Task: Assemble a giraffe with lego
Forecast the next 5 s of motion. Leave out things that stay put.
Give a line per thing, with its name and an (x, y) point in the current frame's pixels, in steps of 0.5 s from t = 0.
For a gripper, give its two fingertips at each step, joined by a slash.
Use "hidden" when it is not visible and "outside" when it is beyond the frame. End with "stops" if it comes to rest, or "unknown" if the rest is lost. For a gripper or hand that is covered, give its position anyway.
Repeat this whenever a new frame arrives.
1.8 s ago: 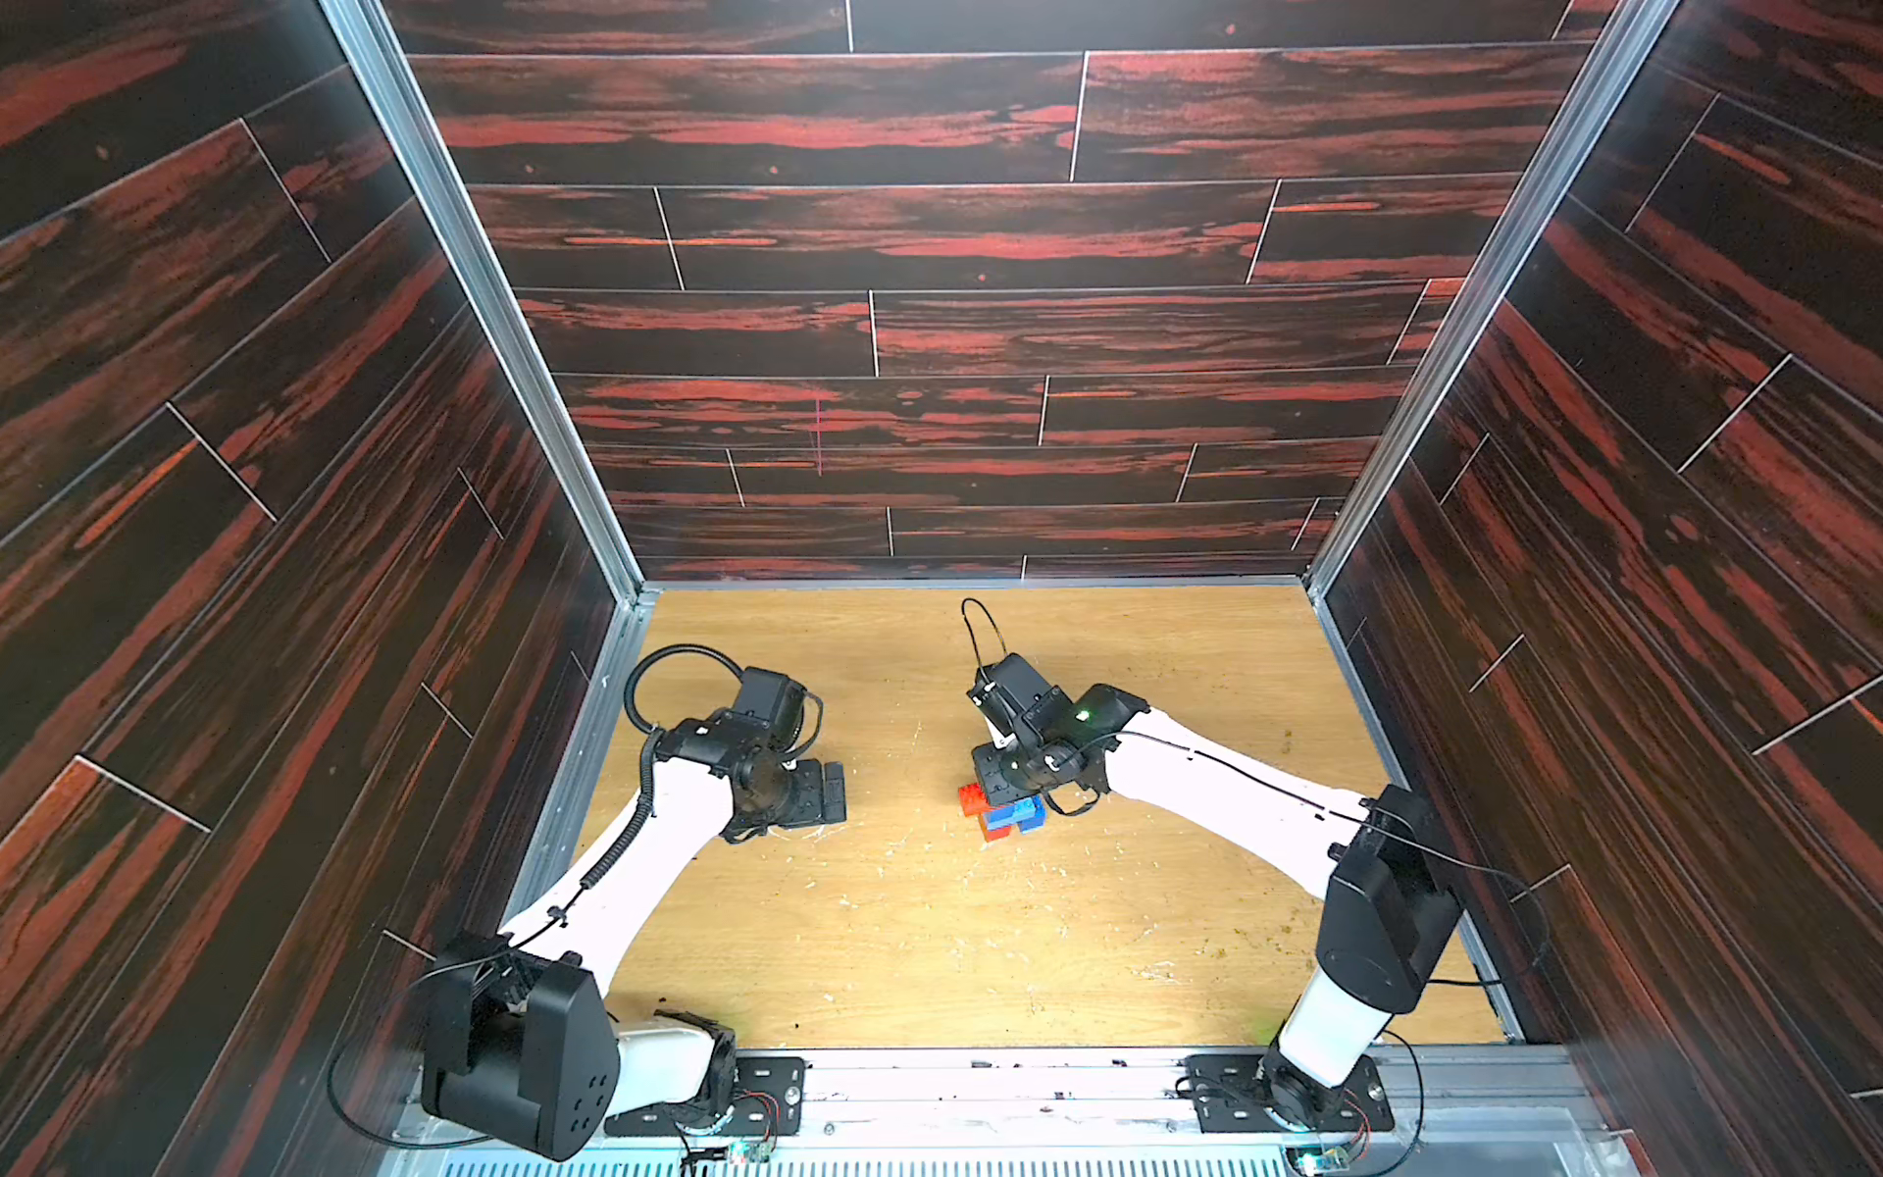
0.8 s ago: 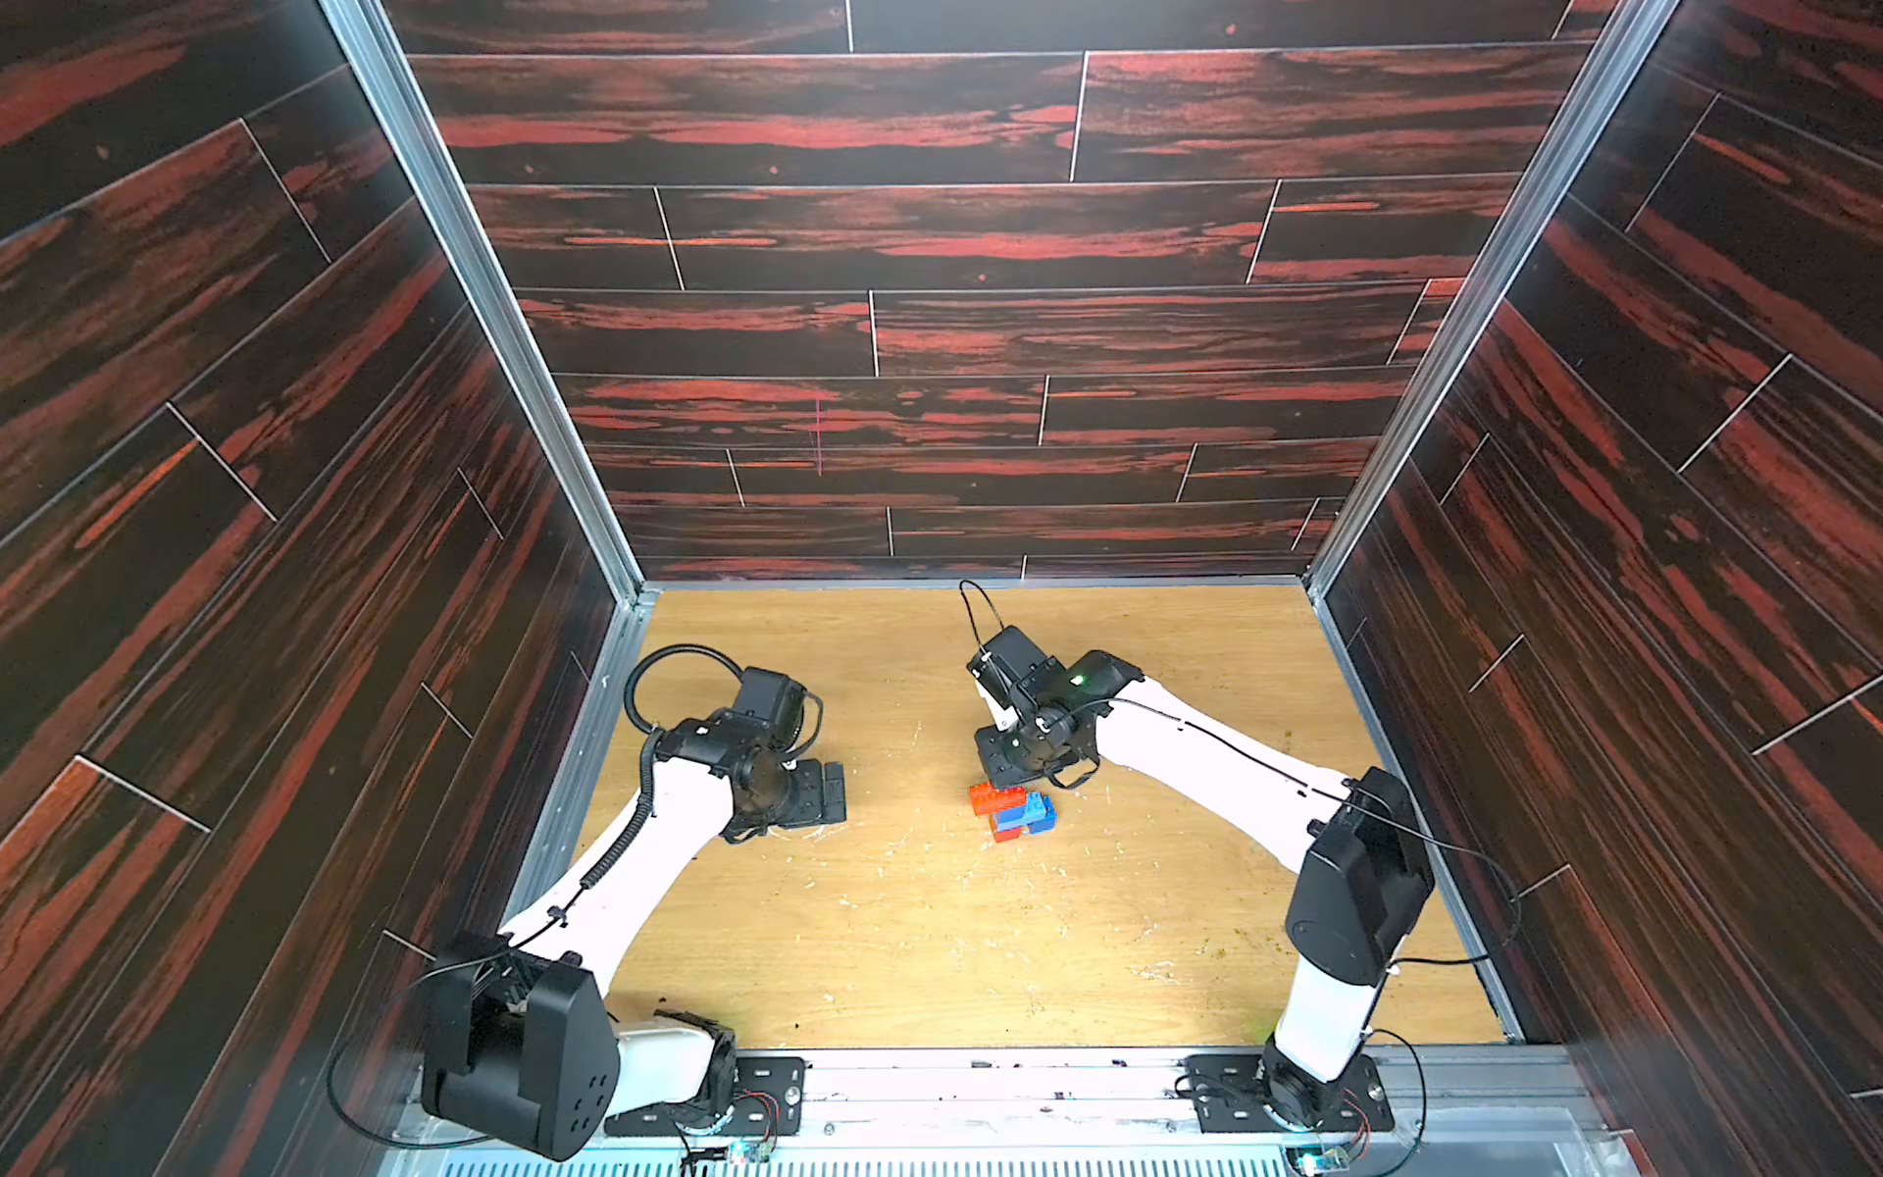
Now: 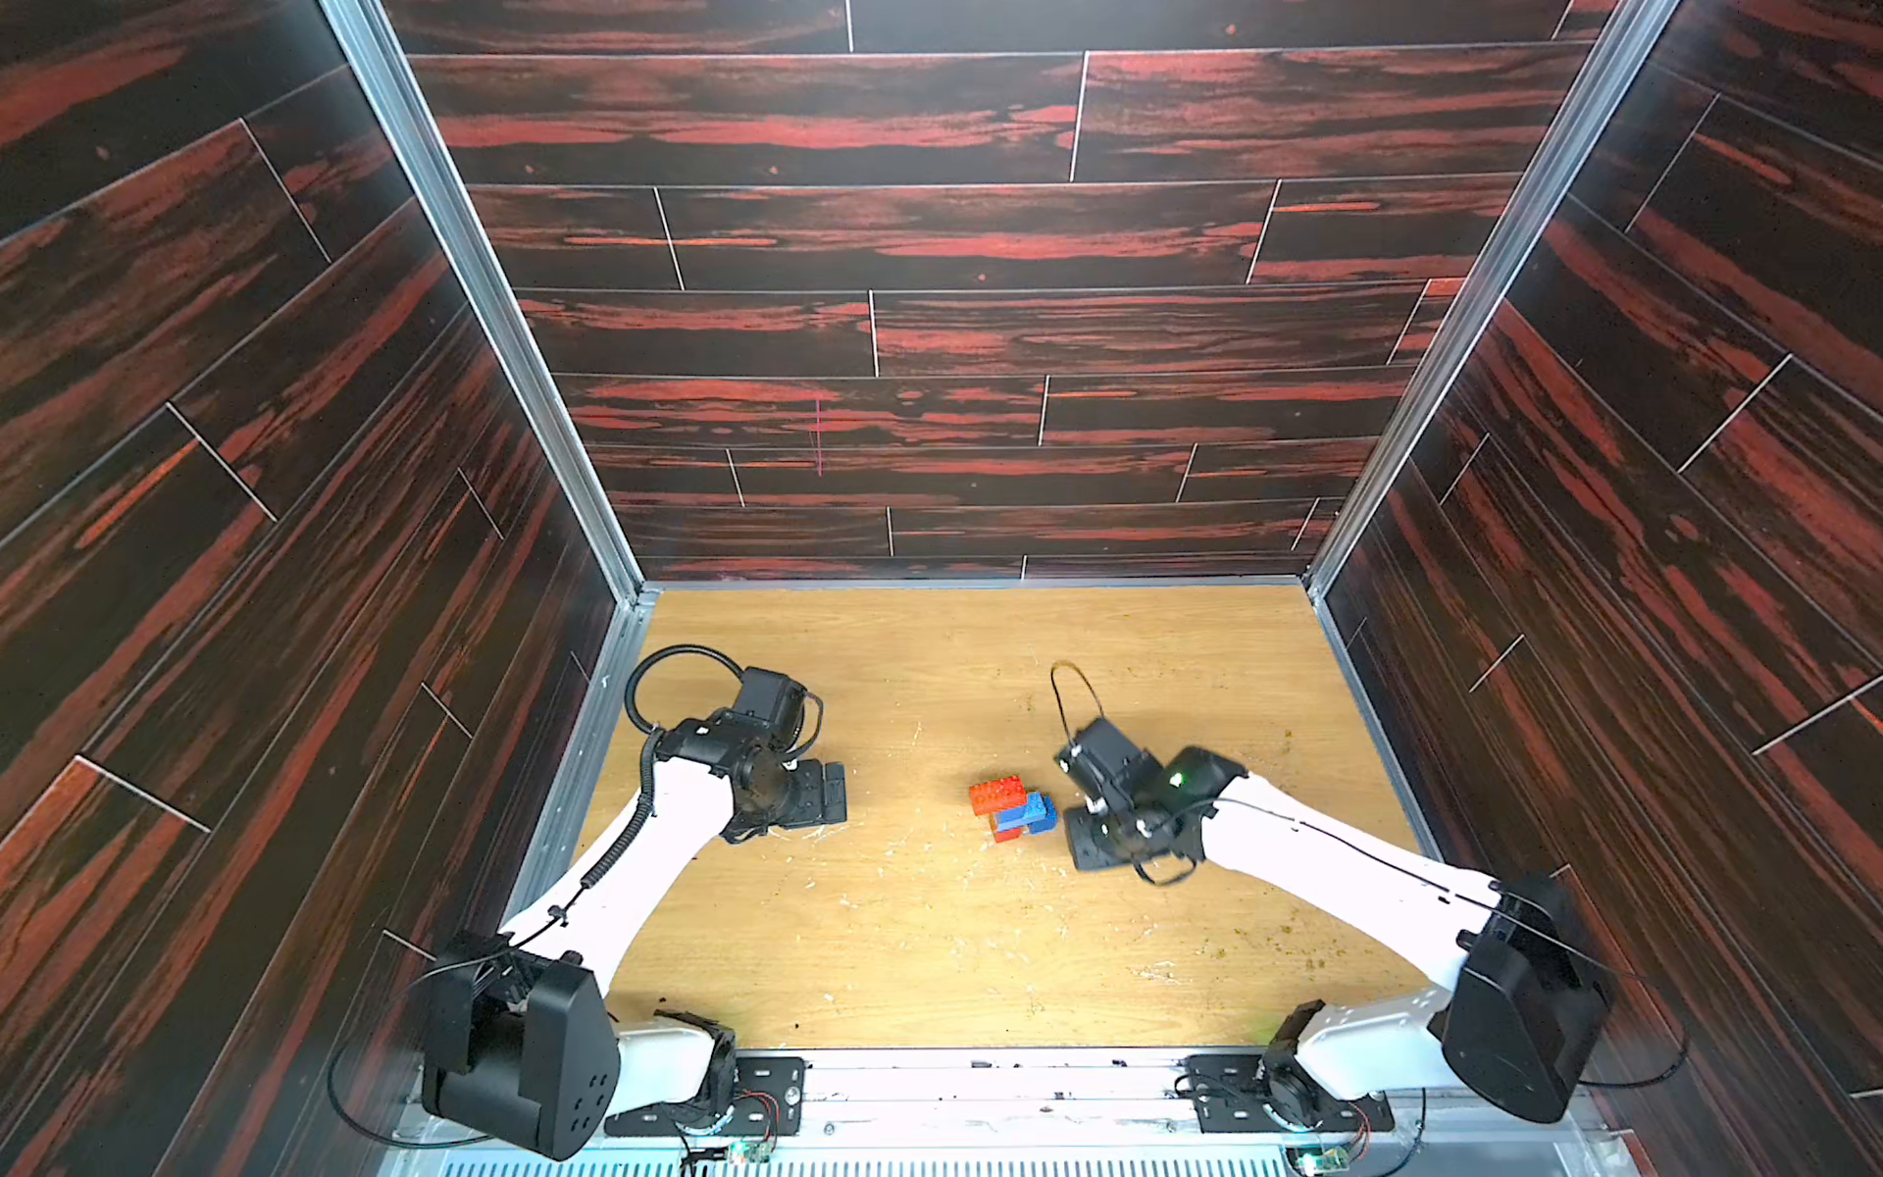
robot's right gripper: (1077, 847)/(1101, 843) (1075, 889)/(1098, 887) (1068, 902)/(1106, 898) (1069, 905)/(1103, 898) (1075, 910)/(1105, 902) (1075, 889)/(1097, 884) (1025, 773)/(1048, 768) (1005, 777)/(1028, 772) stops

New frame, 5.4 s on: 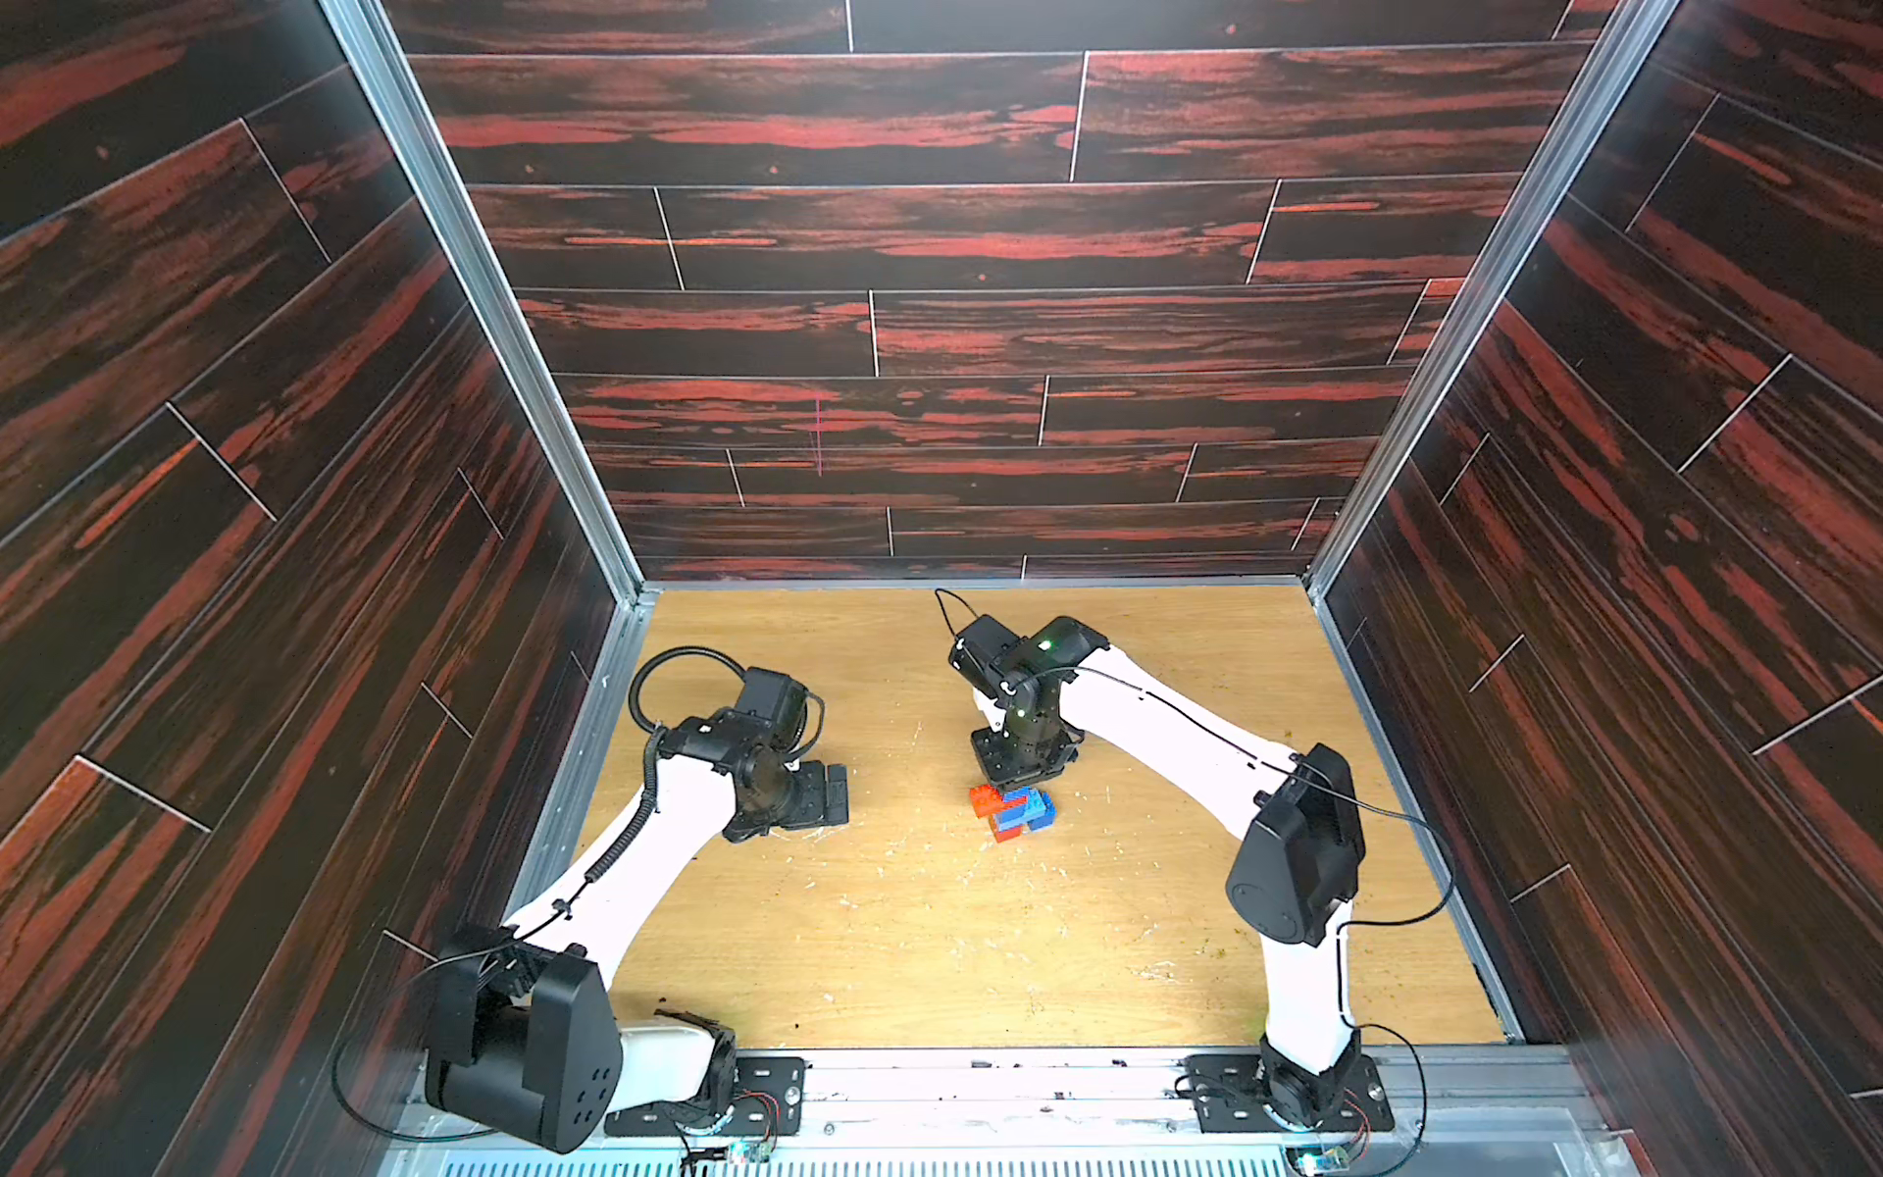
small blue lego brick: (1015, 789) (1015, 789) (1017, 789) (1016, 784) (1015, 783) (1015, 783) (1015, 783) (1013, 782) (1009, 780) (1012, 774) (997, 750)
robot's right gripper: (1002, 789)/(1024, 782) (1001, 792)/(1024, 785) (1003, 791)/(1032, 780) (996, 777)/(1034, 763) (1019, 818)/(1072, 798) (1022, 858)/(1069, 837) (996, 833)/(1038, 812) (992, 823)/(1028, 805) (992, 815)/(1032, 796) (996, 804)/(1019, 792) (991, 783)/(1012, 772)

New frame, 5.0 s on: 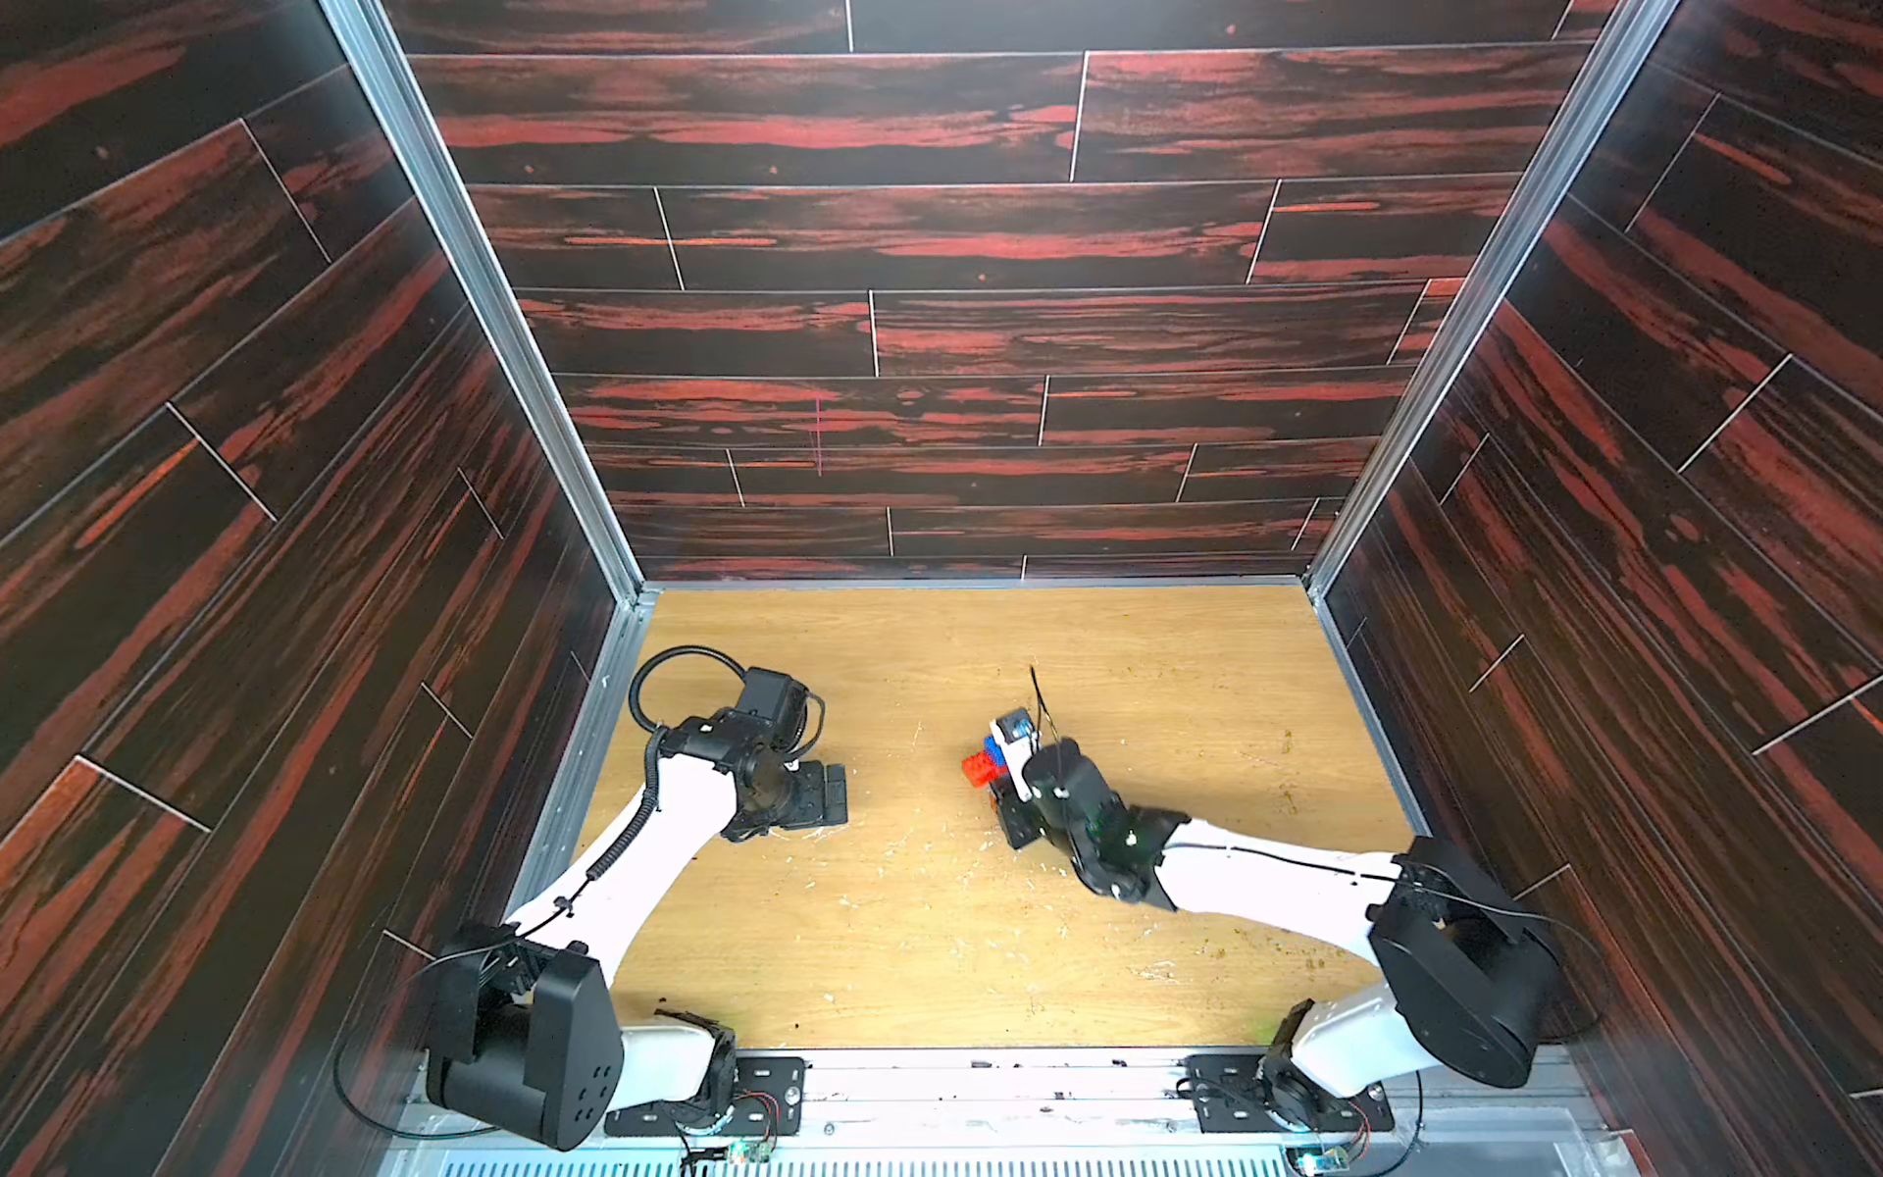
red and blue lego assembly: (1003, 783) (1018, 799) (1030, 813) (1039, 821) stops
small blue lego brick: (997, 750) hidden hidden hidden hidden hidden hidden (1030, 780) stops
robot's left gripper: (765, 818)/(840, 809) (766, 815)/(841, 806) (774, 816)/(849, 806) (778, 816)/(853, 806) (780, 817)/(853, 807) (780, 816)/(853, 806) (779, 816)/(853, 806) (769, 808)/(844, 799) (743, 755)/(821, 746) (712, 719)/(788, 717) (716, 745)/(787, 746)
robot's right gripper: (991, 783)/(1012, 771) (996, 769)/(1019, 761) (1013, 824)/(1037, 819) (1024, 820)/(1048, 818) (1028, 820)/(1051, 819) (1025, 822)/(1056, 821) (1019, 820)/(1061, 817) (1012, 777)/(1067, 773) (1048, 753)/(1114, 737) (1155, 722)/(1229, 717) (1198, 744)/(1276, 747)

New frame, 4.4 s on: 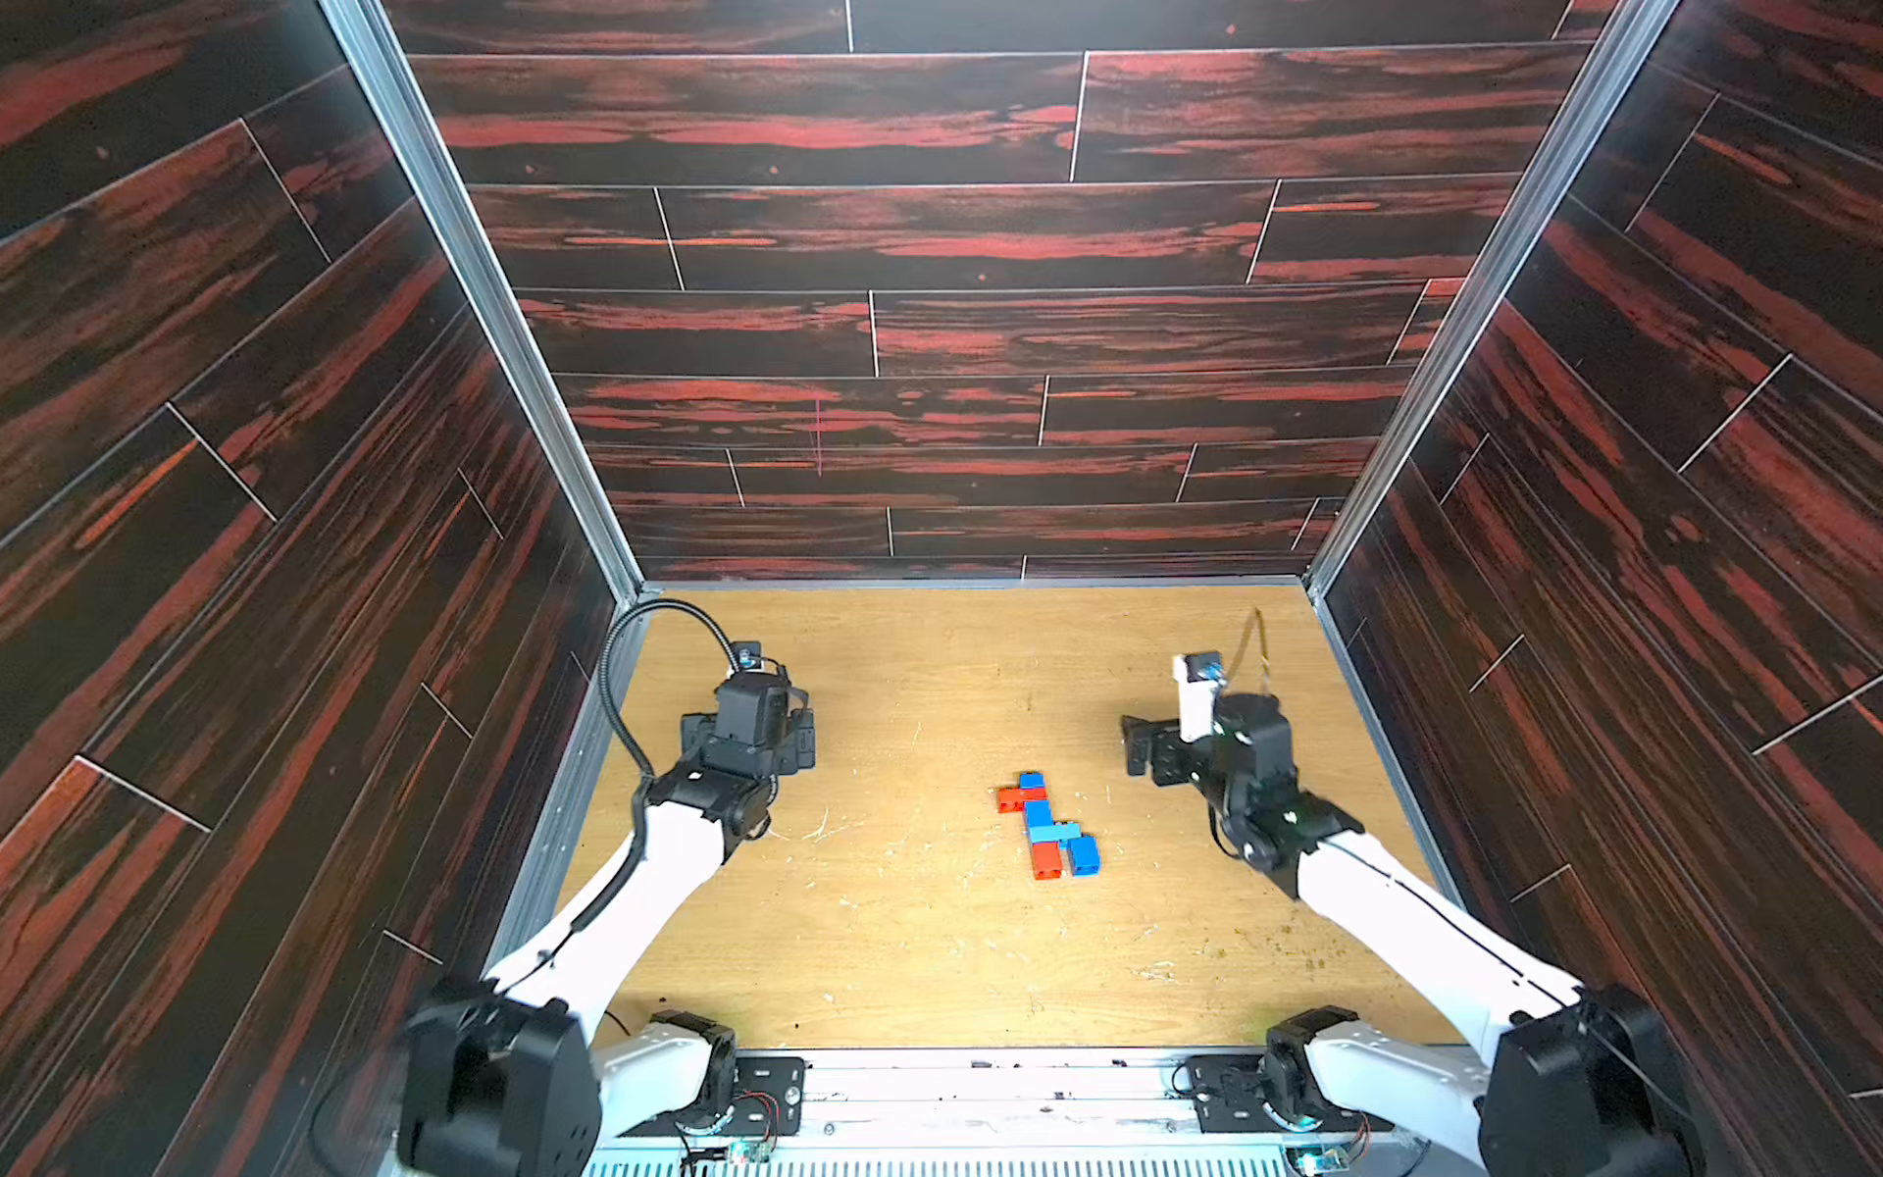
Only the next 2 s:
robot's left gripper: (710, 723)/(789, 719) (722, 734)/(793, 735) (689, 746)/(761, 737) (671, 750)/(742, 730) (672, 753)/(742, 732)
robot's right gripper: (1124, 720)/(1195, 710) (1195, 731)/(1275, 734) (1217, 730)/(1297, 738) stops

